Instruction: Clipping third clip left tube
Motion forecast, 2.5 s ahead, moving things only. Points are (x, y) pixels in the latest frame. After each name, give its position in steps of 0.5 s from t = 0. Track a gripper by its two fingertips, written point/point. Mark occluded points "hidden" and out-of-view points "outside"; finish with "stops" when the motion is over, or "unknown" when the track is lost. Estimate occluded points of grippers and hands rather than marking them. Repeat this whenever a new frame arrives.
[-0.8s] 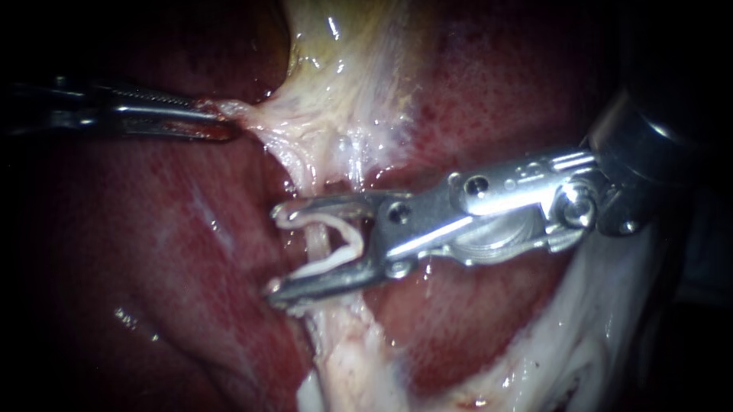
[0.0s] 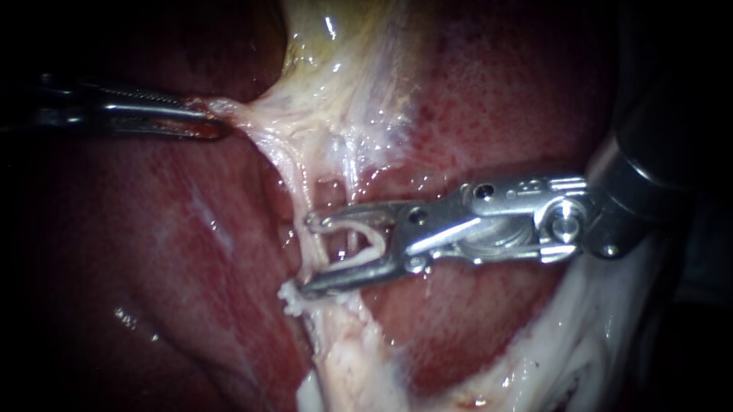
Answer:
white surgical clip: (347, 245) (361, 237) (359, 236) (318, 241) (291, 223) (285, 220)
right gripper: (309, 221)/(300, 288) (328, 214)/(317, 272) (326, 216)/(316, 271) (279, 228)/(276, 276) (250, 206)/(243, 255) (243, 213)/(239, 233)

